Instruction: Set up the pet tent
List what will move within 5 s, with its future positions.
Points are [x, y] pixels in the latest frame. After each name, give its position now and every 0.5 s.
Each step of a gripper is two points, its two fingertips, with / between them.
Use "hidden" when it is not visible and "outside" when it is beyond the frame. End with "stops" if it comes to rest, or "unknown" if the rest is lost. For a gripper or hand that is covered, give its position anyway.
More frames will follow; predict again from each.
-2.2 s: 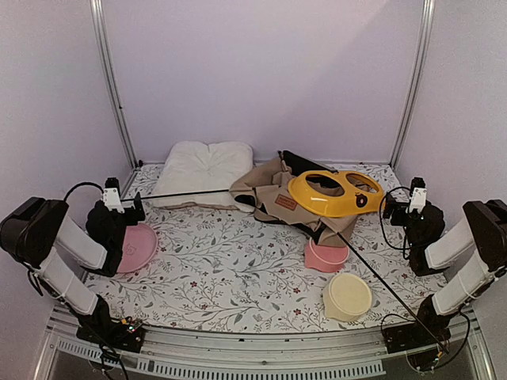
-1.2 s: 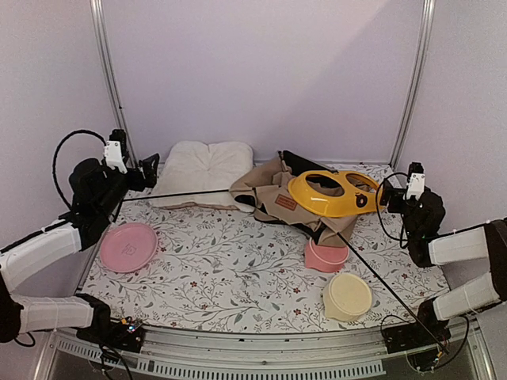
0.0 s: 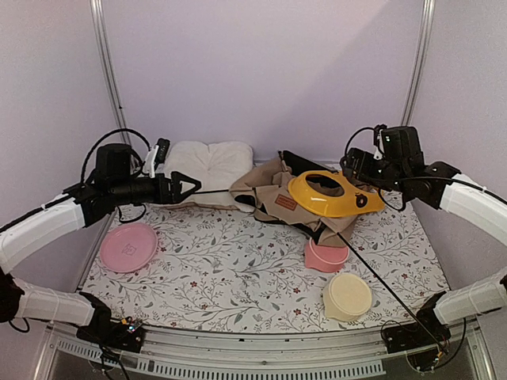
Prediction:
beige pet tent with black poles: [295, 196] [295, 196] [295, 196] [300, 196] [303, 195] stops
yellow double bowl holder: [336, 193] [336, 193] [337, 194] [343, 202] [360, 214] [378, 224] [398, 225] [404, 226] stops
robot's left gripper: [182, 187]/[200, 185] [184, 208]/[203, 209] [181, 199]/[202, 199] [184, 189]/[207, 189] [191, 186]/[214, 187] [193, 185]/[216, 186] [200, 184]/[222, 185] [235, 213]/[255, 214] [256, 220]/[279, 214] [265, 215]/[281, 210] [271, 215]/[271, 215]
robot's right gripper: [342, 161]/[370, 172] [317, 182]/[343, 193] [304, 168]/[329, 179] [329, 185]/[351, 198] [347, 187]/[370, 202] [324, 191]/[348, 204] [366, 212]/[390, 227] [341, 215]/[368, 224] [342, 229]/[371, 236] [347, 228]/[376, 235] [347, 228]/[376, 235]

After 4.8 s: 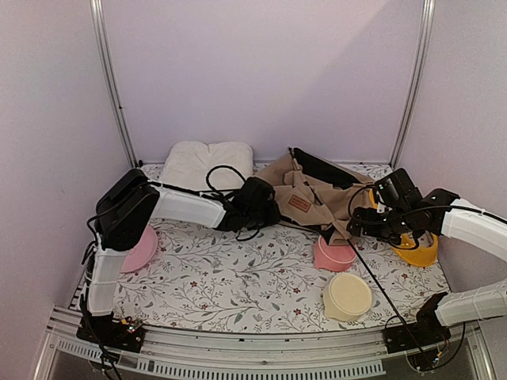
beige pet tent with black poles: [307, 195] [302, 193] [279, 192] [272, 195] [271, 195] [271, 195] [271, 195] [271, 195] [271, 194] [271, 190] [271, 185]
yellow double bowl holder: [404, 226] [400, 229] [393, 235] stops
robot's left gripper: [272, 216]/[277, 214] [255, 200]/[255, 200] [220, 186]/[220, 186] [208, 190]/[208, 190] [209, 192]/[209, 192] [211, 191]/[211, 191] [212, 189]/[212, 189] [213, 188]/[213, 188] [212, 187]/[216, 186] [205, 187]/[223, 186] [216, 235]/[231, 246]
robot's right gripper: [348, 228]/[376, 235] [343, 228]/[372, 233] [330, 230]/[357, 233] [330, 236]/[357, 240] [289, 294]/[312, 286] [281, 345]/[299, 334] [281, 375]/[296, 365] outside/[286, 375] [280, 363]/[280, 363] [271, 336]/[272, 336] [263, 319]/[264, 318]

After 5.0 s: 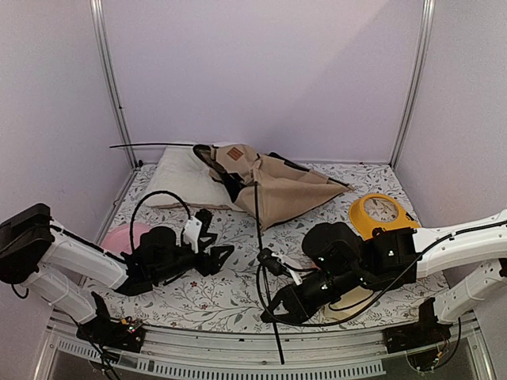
beige pet tent with black poles: [271, 184] [271, 183] [271, 181] [271, 180] [271, 180] [271, 181] [269, 185] [266, 192] [258, 194] [255, 185] [256, 175]
robot's left gripper: [218, 237]/[234, 249] [238, 229]/[255, 243] [247, 225]/[262, 238] [256, 225]/[268, 235] [257, 225]/[267, 232] [262, 230]/[264, 231] [262, 245]/[262, 245] [260, 269]/[260, 270] [229, 275]/[230, 275] [217, 269]/[217, 269] [226, 270]/[226, 270]
robot's right gripper: [263, 318]/[264, 317] [262, 312]/[263, 311] [262, 309]/[263, 309] [263, 309]/[264, 308] [263, 308]/[264, 308] [264, 306]/[265, 306] [264, 307]/[265, 307] [268, 314]/[269, 314] [253, 304]/[253, 304] [220, 267]/[221, 267] [219, 243]/[220, 243]

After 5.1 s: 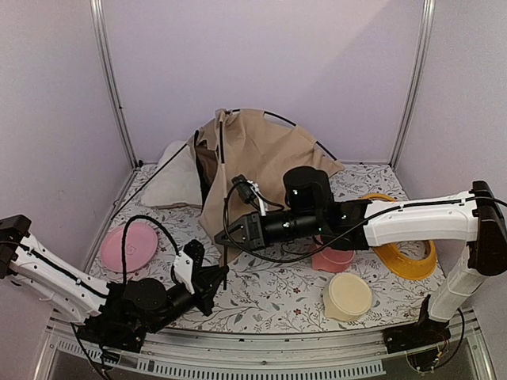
beige pet tent with black poles: [257, 173] [261, 171] [264, 169] [266, 169] [266, 169] [266, 169] [266, 169] [268, 167] [271, 165] stops
robot's left gripper: [228, 271]/[228, 271] [231, 274]/[232, 274] [233, 274]/[233, 275] [237, 275]/[238, 275] [238, 275]/[238, 275] [238, 275]/[238, 275] [237, 275]/[238, 275] [236, 272]/[236, 272] [237, 268]/[237, 268] [235, 267]/[236, 267] [231, 268]/[231, 268]
robot's right gripper: [218, 235]/[219, 235] [222, 222]/[223, 222] [230, 211]/[230, 211] [230, 209]/[231, 209] [232, 208]/[233, 209] [234, 208]/[235, 208] [236, 210]/[237, 210] [236, 208]/[237, 208] [234, 208]/[235, 208] [235, 209]/[236, 209] [237, 211]/[238, 211]

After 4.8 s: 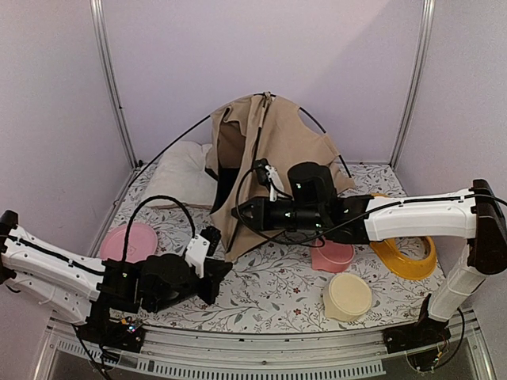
beige pet tent with black poles: [273, 165] [271, 167] [271, 166] [283, 163] [284, 161] [284, 160] [284, 160] [284, 160] [283, 160] [282, 158] [280, 156]
robot's left gripper: [231, 267]/[231, 268] [232, 271]/[233, 271] [235, 270]/[236, 271] [231, 269]/[237, 274] [230, 252]/[237, 257] [240, 244]/[246, 248] [243, 239]/[248, 242] [243, 239]/[247, 242] [245, 240]/[246, 241] [245, 238]/[245, 238] [242, 240]/[242, 240]
robot's right gripper: [236, 210]/[237, 210] [237, 215]/[238, 215] [238, 216]/[239, 216] [248, 207]/[249, 207] [246, 204]/[248, 204] [246, 204]/[248, 204] [246, 206]/[247, 206] [246, 207]/[248, 207] [247, 207]/[248, 207] [247, 202]/[248, 202] [239, 208]/[241, 207]

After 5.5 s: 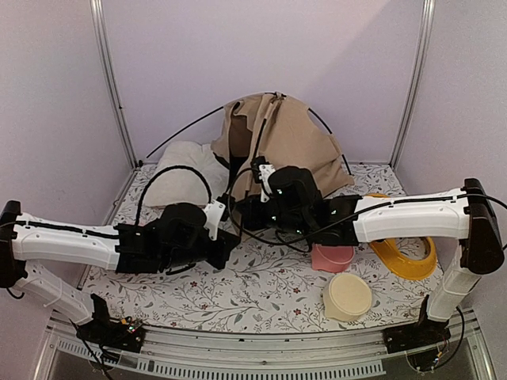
beige pet tent with black poles: [279, 154] [277, 147] [279, 145] [302, 180] [306, 180] [306, 176] [299, 164] [286, 144] [298, 156] [305, 164] [305, 164]
pink pet bowl: [333, 252] [333, 252] [333, 252] [335, 253] [339, 254] [339, 254] [345, 255] [349, 256] stops
robot's left gripper: [239, 239]/[239, 239] [244, 224]/[244, 224] [264, 221]/[264, 221] [270, 196]/[280, 201] [188, 148]/[204, 149] [167, 132]/[182, 132] [165, 112]/[181, 113] [171, 104]/[187, 106] [210, 162]/[219, 166] [216, 170]/[225, 174] [181, 156]/[193, 158]
robot's right gripper: [237, 208]/[238, 207] [236, 214]/[250, 211] [257, 204]/[273, 204] [326, 189]/[341, 192] [333, 186]/[352, 192] [327, 170]/[333, 172] [326, 148]/[327, 148] [330, 108]/[331, 108] [335, 122]/[345, 116] [329, 121]/[351, 114] [318, 137]/[337, 139]

